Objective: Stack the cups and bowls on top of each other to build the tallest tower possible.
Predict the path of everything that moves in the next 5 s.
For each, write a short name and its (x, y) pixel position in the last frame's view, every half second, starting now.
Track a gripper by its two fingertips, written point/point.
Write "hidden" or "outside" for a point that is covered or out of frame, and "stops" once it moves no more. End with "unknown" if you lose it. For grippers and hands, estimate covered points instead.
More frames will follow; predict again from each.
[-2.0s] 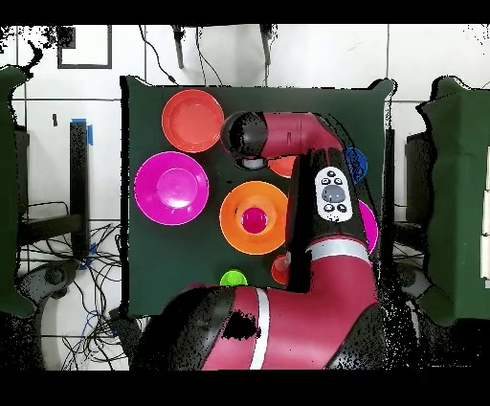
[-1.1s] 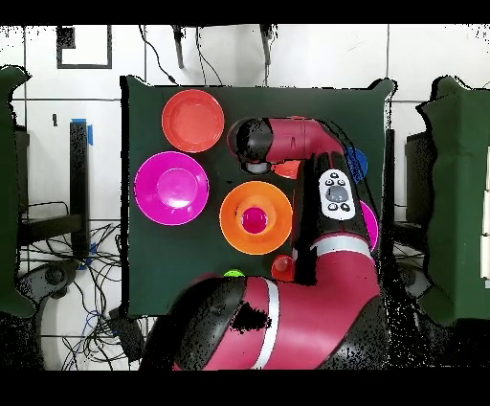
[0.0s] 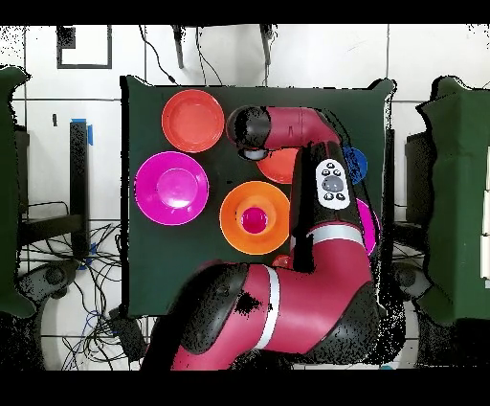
red bowl: (287, 152) (289, 146) (293, 143) (302, 136) (318, 129) (325, 125) (328, 119) (331, 113) (333, 110) stops
gripper: (257, 142)/(257, 142) (258, 137)/(258, 137) (261, 133)/(261, 133) (271, 127)/(271, 127) (287, 122)/(287, 122) (295, 115)/(295, 115) (297, 111)/(297, 111) (300, 106)/(300, 106) stops

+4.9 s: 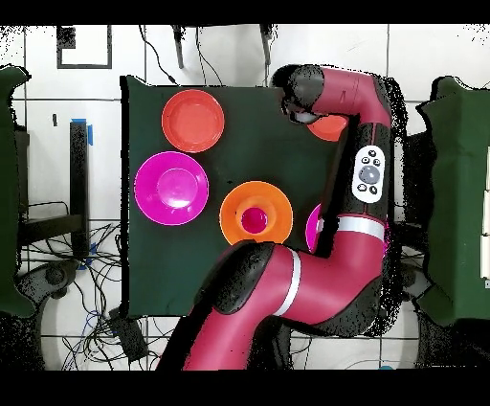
gripper: (303, 108)/(303, 108) (303, 108)/(303, 108) (304, 109)/(304, 109) (298, 111)/(313, 109) (298, 112)/(313, 110) (297, 112)/(312, 110) (295, 111)/(311, 109) (291, 105)/(306, 103) (275, 109)/(291, 107) (257, 114)/(272, 111) (244, 114)/(258, 112)

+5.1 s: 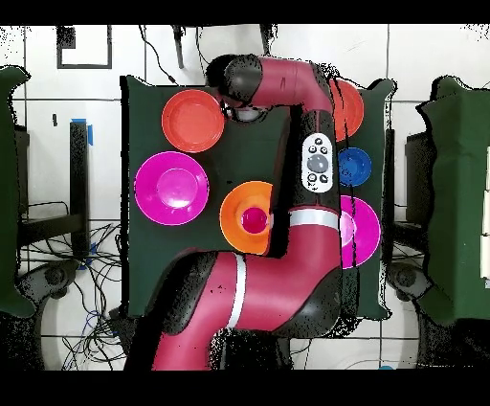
gripper: (237, 114)/(252, 111) (227, 114)/(242, 111) (221, 112)/(236, 109) (222, 117)/(236, 114) (222, 124)/(236, 121) (222, 123)/(235, 120) (219, 122)/(233, 119) (223, 119)/(224, 119) (221, 117)/(222, 117) stops

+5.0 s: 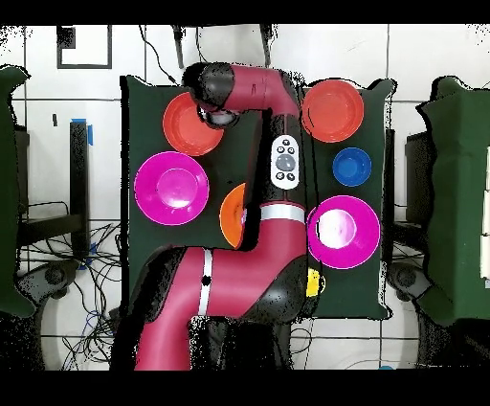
red bowl: (194, 124) (190, 123) (186, 121) (184, 119) (178, 115) (175, 110) stops
gripper: (220, 116)/(221, 116) (215, 114)/(216, 114) (211, 111)/(212, 111) (210, 109)/(211, 109) (206, 105)/(207, 105) (201, 103)/(202, 103) (195, 106)/(209, 106) (196, 112)/(210, 112) (196, 111)/(210, 112) (194, 107)/(208, 108) (192, 104)/(207, 104)

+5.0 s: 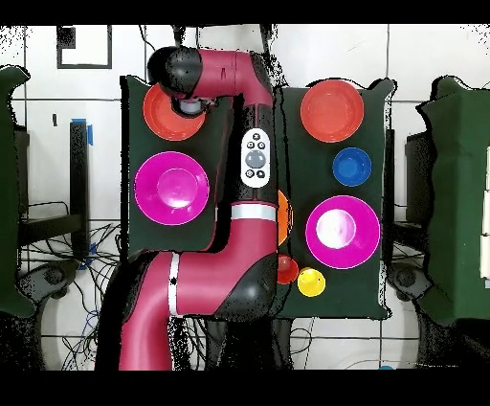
gripper: (191, 103)/(206, 104) (190, 104)/(205, 105) (198, 119)/(213, 120) (211, 131)/(227, 133) (242, 145)/(258, 148) (271, 151)/(287, 153) (273, 152)/(289, 153) (268, 151)/(283, 152) (261, 149)/(277, 150) (263, 149)/(279, 148) (268, 156)/(283, 150)

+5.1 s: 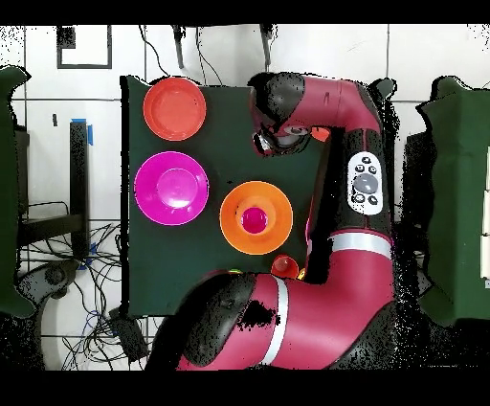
gripper: (268, 153)/(282, 149) (268, 163)/(282, 157) (266, 167)/(279, 160) (270, 176)/(283, 169) (277, 184)/(290, 176) (277, 184)/(289, 177) (264, 179)/(276, 171) (262, 176)/(274, 167) (262, 169)/(274, 160) (258, 172)/(270, 163) (258, 173)/(269, 164)

